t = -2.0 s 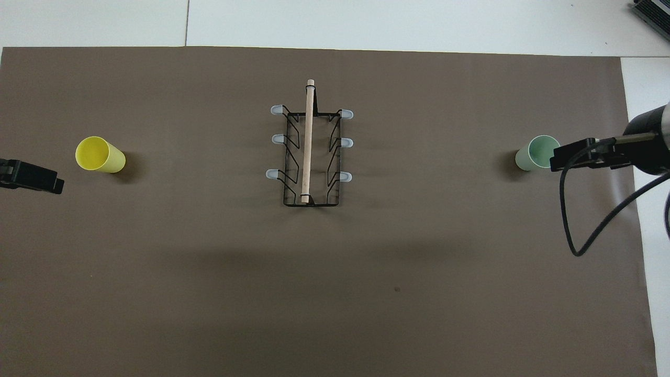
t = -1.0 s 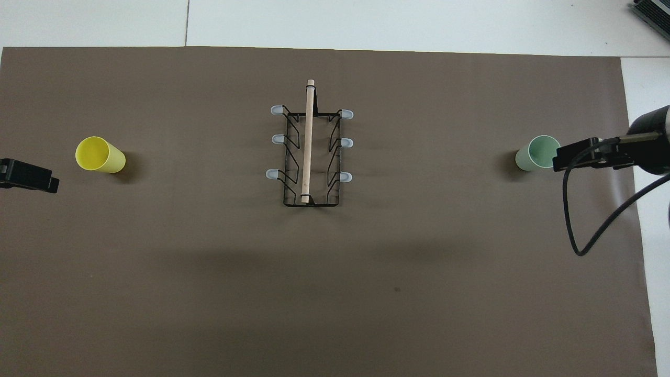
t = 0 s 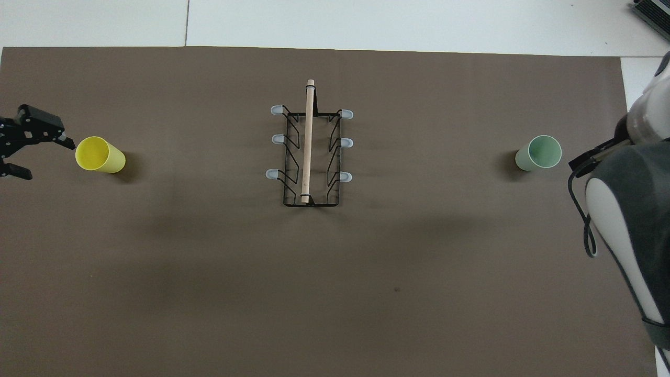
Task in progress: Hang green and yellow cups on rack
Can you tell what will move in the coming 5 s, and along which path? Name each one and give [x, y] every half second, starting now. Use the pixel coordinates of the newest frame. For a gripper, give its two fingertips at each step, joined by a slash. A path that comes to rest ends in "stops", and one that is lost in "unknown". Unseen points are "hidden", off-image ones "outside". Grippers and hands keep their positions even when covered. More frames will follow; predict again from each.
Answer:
yellow cup: [99, 155] [99, 155] [99, 155] [99, 155] [99, 155] [103, 153] [111, 145] [116, 126] [113, 120] [132, 121] [185, 142]
green cup: [538, 153] [538, 153] [538, 153] [538, 153] [538, 153] [538, 153] [538, 153] [538, 153] [538, 153] [543, 150] [548, 144]
robot's left gripper: [65, 146]/[24, 174] [74, 118]/[55, 159] [61, 118]/[55, 156] [59, 127]/[61, 163] [65, 145]/[71, 180] [99, 144]/[113, 175] [112, 134]/[125, 163] [118, 116]/[126, 142] [112, 104]/[111, 134] [132, 98]/[118, 127] [184, 121]/[158, 142]
robot's right gripper: [642, 143]/[585, 166] [653, 139]/[611, 180] [661, 109]/[661, 164] [583, 109]/[599, 153] [528, 115]/[547, 152] [513, 125]/[528, 159] [513, 139]/[524, 173] [509, 142]/[519, 176] [516, 136]/[528, 170] [532, 130]/[546, 163] [543, 129]/[554, 156]

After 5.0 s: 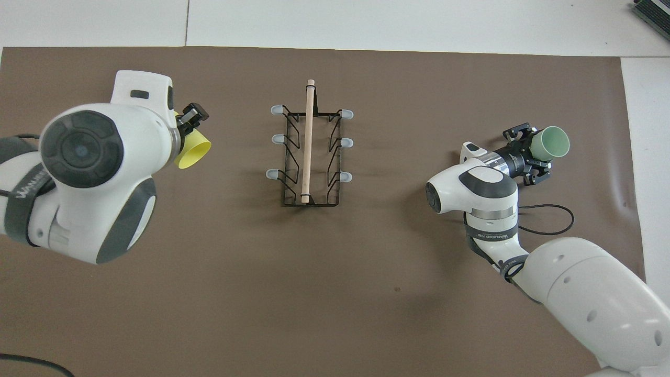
yellow cup: [188, 143] [229, 142] [245, 148] [267, 171] [278, 178] stops
green cup: [549, 143] [555, 141] [535, 142] hidden [508, 147] [477, 144] [461, 145] [415, 155] [379, 168] [354, 171] [343, 169]
robot's left gripper: [188, 122]/[162, 143] [233, 128]/[206, 143] [256, 135]/[229, 149] [279, 156]/[252, 167] [282, 143]/[243, 160] [251, 91]/[213, 115] [232, 68]/[191, 91] [156, 96]/[104, 102] [87, 144]/[28, 139] [68, 167]/[9, 158] [58, 173]/outside
robot's right gripper: [543, 129]/[554, 154] [550, 129]/[559, 152] [530, 131]/[528, 158] [525, 134]/[514, 162] [505, 133]/[487, 159] [470, 131]/[455, 156] [449, 130]/[436, 157] [407, 139]/[390, 163] [370, 152]/[351, 174] [347, 154]/[328, 174] [340, 151]/[321, 172]

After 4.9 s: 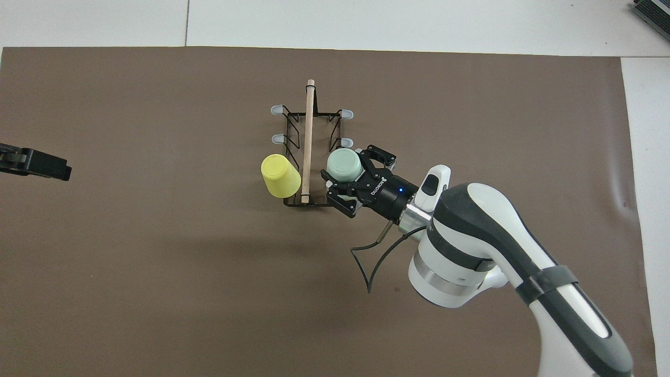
green cup: [343, 170] [343, 169] [338, 178] [337, 182] stops
robot's right gripper: [340, 151]/[321, 172] [341, 151]/[322, 171] [338, 158]/[319, 176] [334, 164]/[315, 182] [344, 163]/[317, 189] [353, 170]/[325, 193] [366, 177]/[334, 200] [392, 187]/[356, 209] [420, 179]/[382, 206] [439, 151]/[404, 184] [452, 143]/[417, 176]

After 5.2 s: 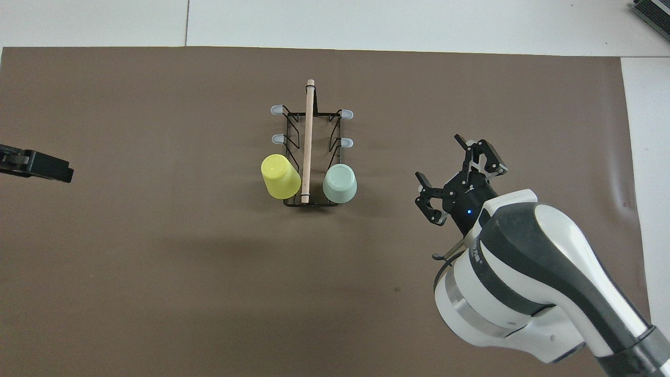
robot's right gripper: [455, 139]/[420, 173] [455, 138]/[420, 172] [452, 141]/[418, 175] [457, 140]/[423, 174] [458, 136]/[425, 172] [467, 132]/[433, 166] [469, 123]/[437, 160] [466, 117]/[434, 155] [452, 111]/[415, 149] [436, 101]/[400, 142] [437, 95]/[408, 141]

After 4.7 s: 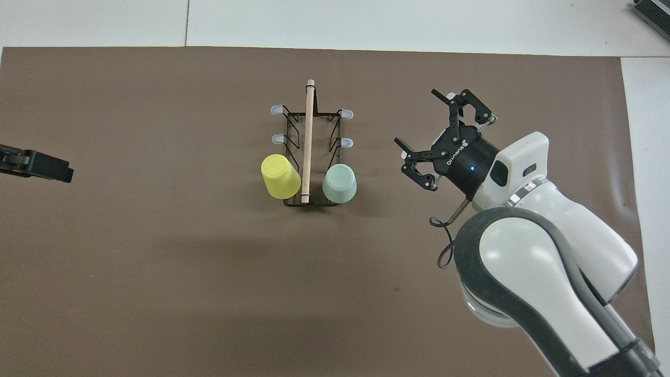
robot's right gripper: [433, 94]/[400, 138] [439, 101]/[411, 146] [472, 121]/[442, 157] [512, 154]/[483, 185] [546, 188]/[518, 218] [583, 199]/[554, 228] [607, 209]/[570, 229] [613, 190]/[569, 204] [602, 192]/[556, 207] stops

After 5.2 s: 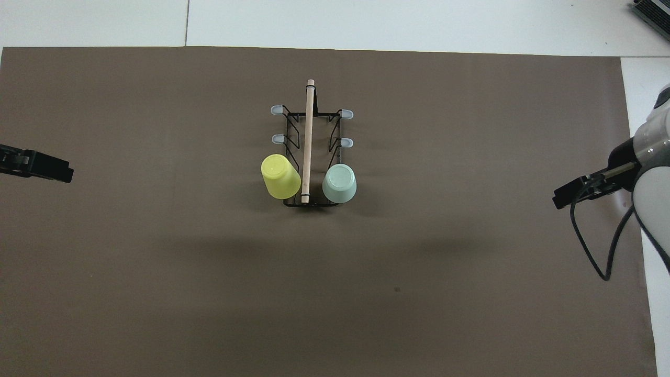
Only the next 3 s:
robot's right gripper: [606, 189]/[559, 202] [602, 188]/[554, 199] [604, 188]/[556, 199] [606, 178]/[557, 189] [604, 163]/[554, 175] stops

